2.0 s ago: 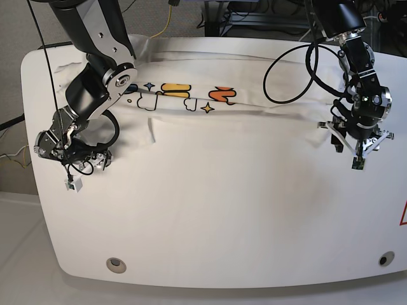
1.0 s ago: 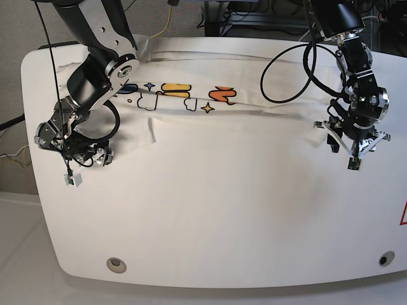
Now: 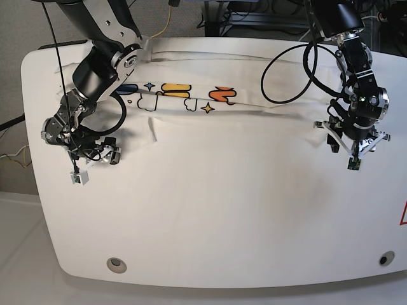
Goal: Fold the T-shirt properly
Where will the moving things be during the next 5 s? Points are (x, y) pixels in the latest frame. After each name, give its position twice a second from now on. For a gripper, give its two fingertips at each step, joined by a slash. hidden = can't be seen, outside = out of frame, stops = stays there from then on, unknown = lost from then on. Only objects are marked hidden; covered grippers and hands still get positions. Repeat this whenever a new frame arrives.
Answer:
robot's left gripper: (351, 156)/(336, 154) (348, 155)/(333, 153) (348, 155)/(333, 153) (345, 154)/(330, 152) (345, 153)/(330, 151) (345, 153)/(330, 151) (342, 153)/(327, 151) (341, 150)/(326, 148) stops
robot's right gripper: (120, 146)/(103, 143) (117, 143)/(116, 143) (115, 136)/(114, 136) (91, 112)/(89, 112) (99, 111)/(98, 111) (103, 119)/(101, 120) (108, 143)/(107, 144) (111, 134)/(110, 134) (102, 121)/(101, 122) (103, 104)/(102, 104) (99, 88)/(97, 88)

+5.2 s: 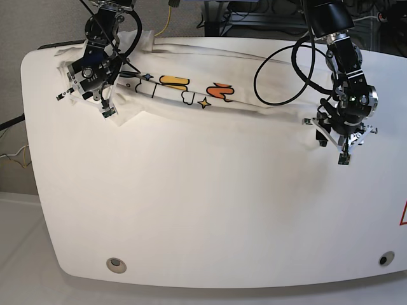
robot's left gripper: (337, 149)/(323, 147) (329, 141)/(315, 139) (329, 142)/(315, 140) (329, 141)/(315, 139) (332, 150)/(318, 148) (333, 164)/(318, 163) (334, 172)/(318, 170) (333, 169)/(317, 166) (335, 160)/(318, 158) (329, 138)/(312, 135) (326, 123)/(309, 121)
robot's right gripper: (95, 83)/(94, 84) (88, 72)/(86, 73) (90, 74)/(88, 75) (88, 107)/(75, 112) (79, 152)/(66, 155) (94, 176)/(80, 178) (81, 171)/(68, 171) (77, 144)/(63, 144) (84, 114)/(70, 116) (94, 86)/(81, 88) (91, 76)/(79, 78)

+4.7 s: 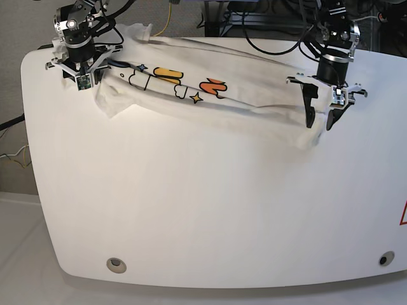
white printed T-shirt: (188, 85) (188, 85) (188, 85) (188, 85) (188, 85) (188, 85) (188, 89) (194, 96) (202, 103) (208, 108) (214, 114)
robot's left gripper: (327, 129)/(310, 127) (326, 123)/(309, 120) (325, 112)/(308, 109) (323, 105)/(307, 102) (315, 91)/(303, 90) (308, 92)/(307, 92) (305, 86)/(304, 86) (304, 90)/(303, 90) (305, 97)/(304, 97) (310, 98)/(310, 97) (327, 111)/(326, 111)
robot's right gripper: (95, 81)/(82, 83) (87, 73)/(74, 75) (78, 62)/(65, 63) (82, 56)/(70, 57) (88, 52)/(76, 53) (85, 55)/(82, 56) (88, 67)/(85, 67) (94, 74)/(91, 74) (105, 86)/(102, 87) (112, 98)/(109, 98) (112, 111)/(110, 112)

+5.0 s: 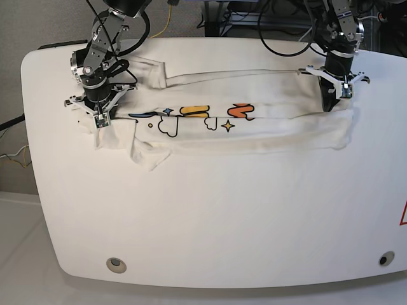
white printed T-shirt: (214, 114) (214, 116) (210, 117) (209, 117) (208, 119) (207, 122) (205, 127) (204, 129) (200, 126) (196, 124) (194, 123)
robot's left gripper: (327, 111)/(326, 111) (325, 122)/(324, 122) (321, 116)/(321, 116) (325, 109)/(324, 108) (322, 97)/(322, 97) (322, 109)/(321, 109) (323, 115)/(322, 115) (322, 117)/(321, 117) (325, 119)/(324, 119) (328, 128)/(327, 128) (331, 134)/(330, 134)
robot's right gripper: (112, 111)/(110, 112) (112, 118)/(109, 118) (104, 115)/(101, 115) (103, 115)/(101, 115) (103, 113)/(101, 113) (103, 113)/(101, 114) (102, 116)/(100, 116) (102, 118)/(100, 119) (97, 115)/(95, 115) (89, 112)/(86, 113) (94, 112)/(74, 114)

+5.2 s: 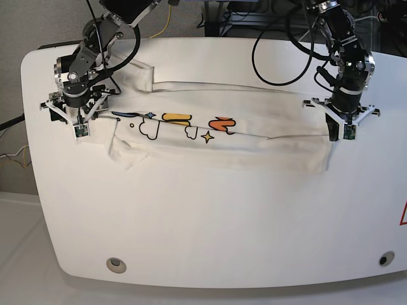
robot's right gripper: (91, 115)/(67, 118) (93, 121)/(69, 125) (108, 129)/(85, 136) (114, 129)/(91, 136) (120, 124)/(97, 132) (125, 121)/(103, 130) (126, 123)/(103, 131) (123, 123)/(100, 131) (115, 121)/(110, 123) (111, 123)/(110, 123) (105, 128)/(104, 129)

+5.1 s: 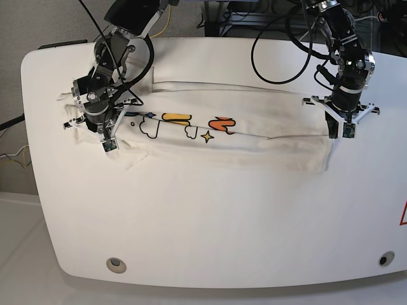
robot's left gripper: (334, 139)/(333, 139) (334, 139)/(333, 139) (333, 138)/(332, 138) (331, 134)/(330, 134) (330, 135)/(329, 134) (330, 135)/(329, 135) (331, 135)/(330, 135) (358, 144)/(354, 144) (371, 141)/(342, 138) (370, 131)/(344, 132) (364, 127)/(339, 128)
robot's right gripper: (105, 128)/(104, 128) (98, 127)/(97, 127) (100, 115)/(98, 116) (95, 105)/(94, 106) (86, 103)/(85, 104) (91, 102)/(85, 104) (106, 98)/(74, 111) (105, 101)/(75, 113) stops

